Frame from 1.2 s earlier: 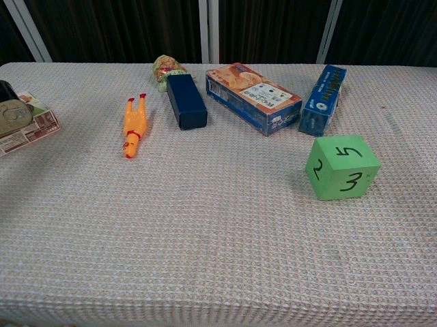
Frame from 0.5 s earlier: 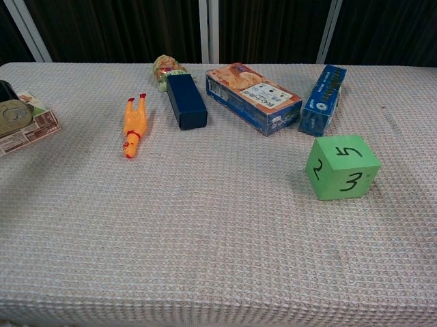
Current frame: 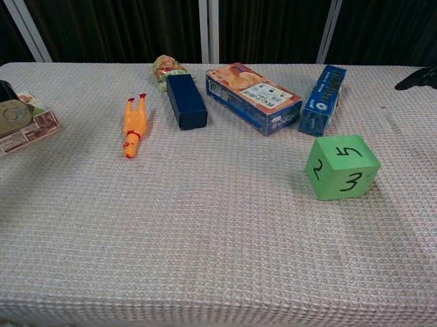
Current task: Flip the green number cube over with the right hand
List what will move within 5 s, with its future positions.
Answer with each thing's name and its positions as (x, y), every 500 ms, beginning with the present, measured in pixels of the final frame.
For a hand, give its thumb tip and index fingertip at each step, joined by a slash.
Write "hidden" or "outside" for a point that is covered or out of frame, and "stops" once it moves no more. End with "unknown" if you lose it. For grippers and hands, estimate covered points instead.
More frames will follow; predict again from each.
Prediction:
green number cube: (342, 167) (340, 165) (331, 160) (323, 155) (335, 158) (356, 163) (359, 165) (355, 164) (344, 162) (322, 154) (319, 168)
right robot hand: (436, 151)/(395, 88) (366, 181)/(330, 128) (335, 172)/(321, 131) (327, 169)/(319, 126) (343, 176)/(340, 128) (372, 185)/(359, 122) (379, 183)/(352, 114) (368, 170)/(342, 125) (347, 171)/(325, 131) (329, 164)/(306, 121) (333, 182)/(308, 136)

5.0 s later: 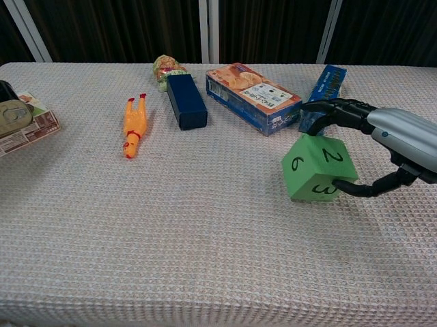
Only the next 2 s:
green number cube: (319, 168) (344, 172) (365, 181) stops
right robot hand: (333, 182)/(308, 136) (372, 180)/(345, 138) (408, 167)/(375, 121) (429, 155)/(395, 90) outside

